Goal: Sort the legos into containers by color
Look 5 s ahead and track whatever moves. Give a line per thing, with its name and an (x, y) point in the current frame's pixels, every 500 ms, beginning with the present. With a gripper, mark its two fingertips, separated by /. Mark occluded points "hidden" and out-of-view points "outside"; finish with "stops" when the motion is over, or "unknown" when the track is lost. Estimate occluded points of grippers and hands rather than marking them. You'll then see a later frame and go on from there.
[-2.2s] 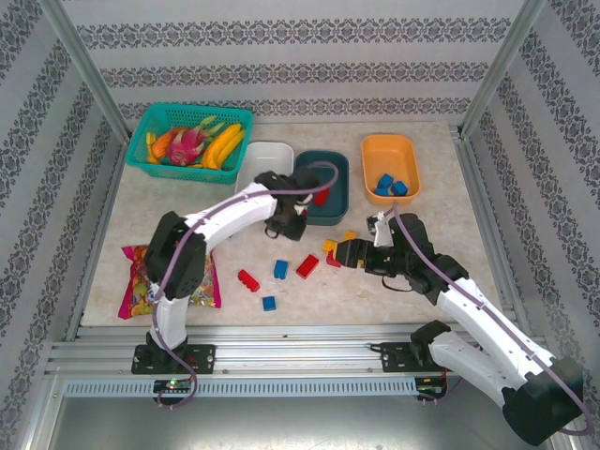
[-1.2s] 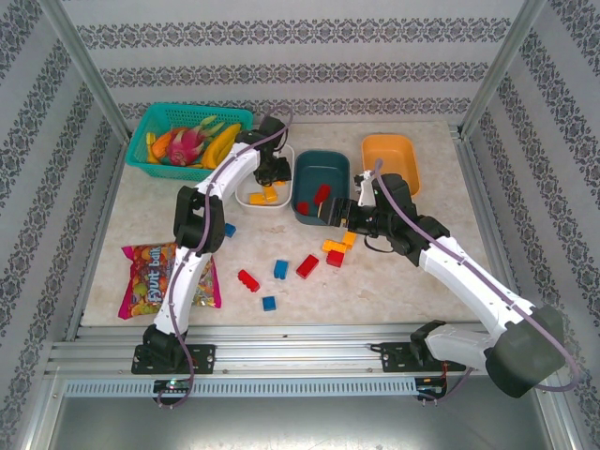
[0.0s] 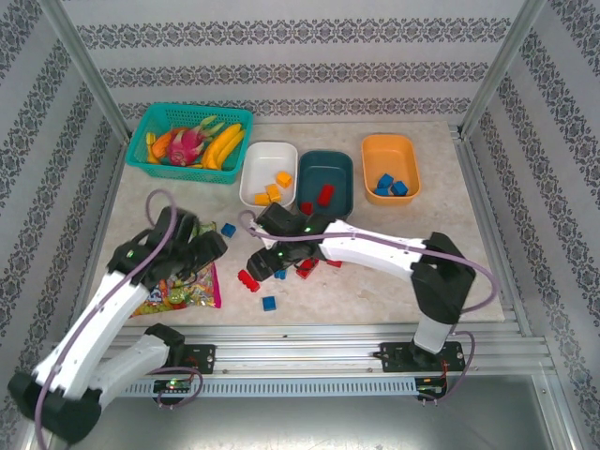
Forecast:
long red lego brick: (248, 280) (251, 280) (256, 273) (276, 242) (296, 211) (312, 187) stops
robot's left gripper: (199, 262)/(222, 248) (184, 281)/(205, 263) (188, 281)/(208, 264) (214, 267)/(233, 252) (260, 231)/(280, 219) (268, 217)/(287, 206) (270, 214)/(290, 207) (321, 233)/(344, 237) (336, 235)/(360, 243) (341, 238)/(357, 244) (345, 237)/(355, 241)
robot's right gripper: (255, 272)/(274, 261) (244, 282)/(258, 273) (247, 278)/(252, 274) (263, 232)/(268, 231) (311, 174)/(315, 175) (310, 179)/(317, 182) (313, 153)/(327, 158) (359, 235)/(378, 242) (378, 257)/(398, 267) (375, 261)/(395, 270) (374, 260)/(393, 268)

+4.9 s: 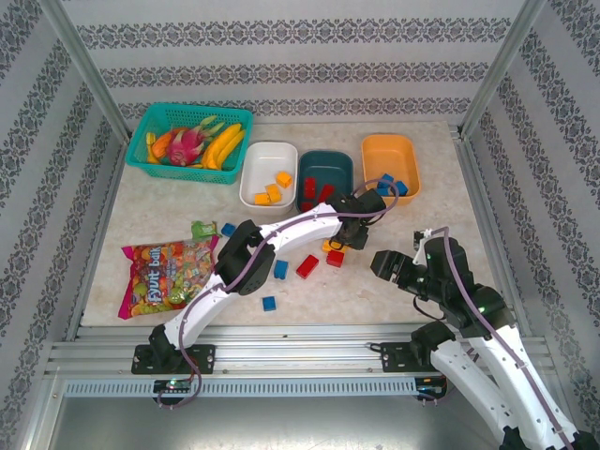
robot's left gripper: (345, 238)/(355, 242) (345, 204)/(356, 206) (280, 171)/(290, 170) (267, 171)/(277, 170) (258, 177)/(271, 176) (256, 175)/(275, 172) (222, 192)/(245, 182) (184, 262)/(206, 246) (170, 274)/(192, 257) stops
robot's right gripper: (374, 260)/(394, 269) (367, 242)/(385, 248) (317, 215)/(337, 215) (308, 183)/(327, 187) (307, 184)/(325, 188) (301, 195)/(322, 195) (267, 228)/(288, 220) (227, 230)/(248, 224) (218, 228)/(239, 220) (222, 232)/(239, 224) (230, 230)/(241, 225)

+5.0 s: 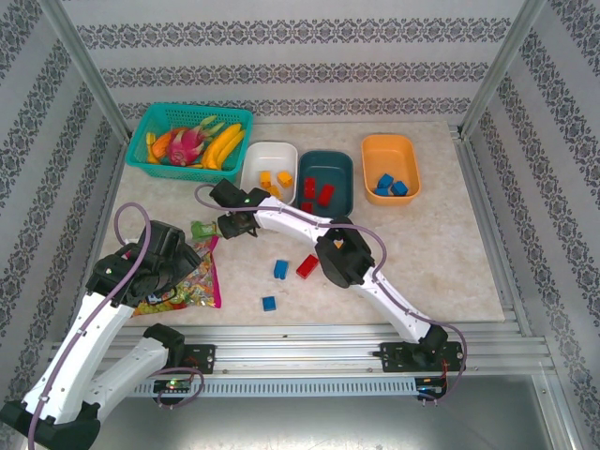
robot's left gripper: (169, 278)/(191, 260) (199, 279)/(218, 264) (257, 224)/(275, 213) (302, 200)/(321, 191) (308, 194)/(327, 186) (300, 203)/(321, 200) (301, 236)/(322, 239) (300, 255)/(322, 263) (297, 266)/(312, 272) (301, 252)/(311, 256) (331, 187)/(341, 187)
robot's right gripper: (230, 230)/(241, 225) (242, 226)/(251, 223) (325, 176)/(334, 177) (381, 165)/(389, 168) (375, 161)/(385, 165) (373, 148)/(389, 155) (356, 213)/(376, 219) (350, 259)/(371, 266) (350, 259)/(370, 265) (346, 250)/(366, 256) (348, 198)/(366, 207)

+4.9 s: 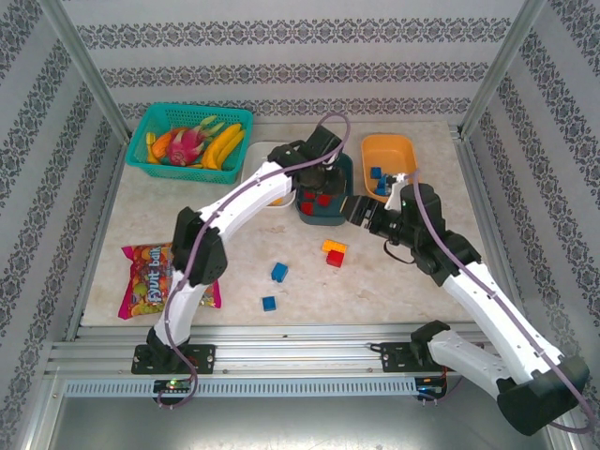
oblong blue lego brick: (279, 272) (279, 272) (279, 272) hidden hidden hidden hidden hidden hidden hidden (389, 172)
robot's left gripper: (328, 188)/(338, 189) (334, 200)/(344, 200) (334, 203)/(349, 202) (312, 189)/(331, 186) (224, 260)/(246, 249) (194, 285)/(214, 267) (194, 288)/(213, 270) (249, 229)/(269, 218) (309, 194)/(327, 185) (335, 169)/(353, 160) (329, 179)/(348, 174)
robot's right gripper: (344, 205)/(363, 213) (364, 180)/(379, 195) (362, 182)/(376, 197) (330, 212)/(351, 217) (271, 273)/(291, 258) (273, 282)/(289, 264) (278, 279)/(287, 268) (324, 206)/(337, 201) (384, 174)/(397, 178) (387, 161)/(398, 167) (383, 160)/(399, 168)

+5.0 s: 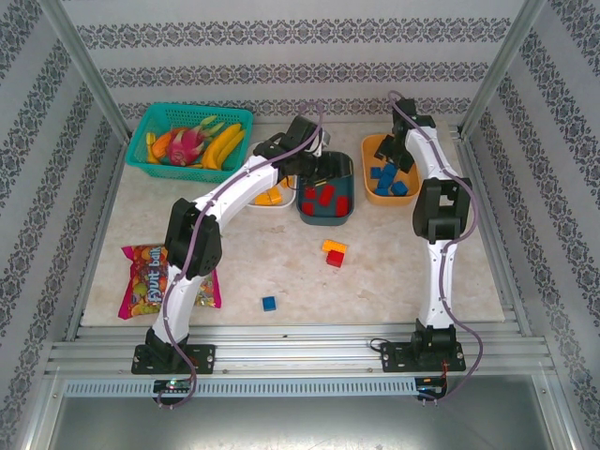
square red lego brick: (335, 258) (335, 258) hidden hidden hidden hidden hidden hidden hidden (339, 179) (339, 179)
robot's left gripper: (329, 180)/(348, 174) (323, 227)/(345, 230) (316, 259)/(340, 267) (323, 258)/(344, 266) (327, 259)/(338, 263) (328, 203)/(340, 204) (327, 177)/(337, 177) (329, 179)/(340, 178) (325, 180)/(344, 178) (286, 181)/(308, 176) (217, 260)/(239, 252)
robot's right gripper: (383, 159)/(399, 168) (373, 158)/(392, 167) (369, 238)/(389, 249) (372, 252)/(390, 262) (373, 255)/(390, 266) (357, 220)/(373, 229) (353, 190)/(367, 202) (361, 181)/(374, 195) (361, 182)/(376, 195) (316, 234)/(337, 232) (271, 288)/(294, 281)

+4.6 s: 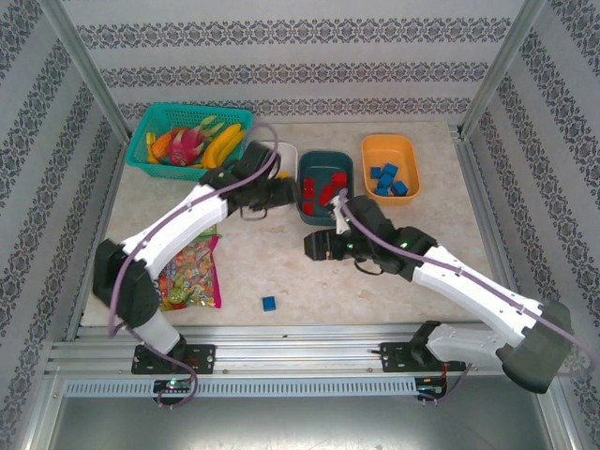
small blue lego brick: (269, 303) hidden hidden hidden hidden (368, 180) (383, 157) stops
robot's left gripper: (272, 200)/(294, 194) (209, 269)/(231, 261) (195, 291)/(217, 282) (197, 293)/(218, 284) (236, 267)/(255, 259) (290, 209)/(309, 201) (318, 189)/(337, 183) (325, 190)/(344, 185) (320, 213)/(341, 212) (315, 241)/(345, 246) (320, 241)/(351, 247)
robot's right gripper: (307, 245)/(328, 242) (265, 292)/(288, 286) (258, 305)/(281, 300) (266, 304)/(276, 303) (293, 246)/(303, 247) (369, 174)/(377, 179) (383, 154)/(390, 158) (386, 151)/(394, 156) (382, 144)/(397, 152) (371, 192)/(392, 205) (378, 243)/(397, 256)

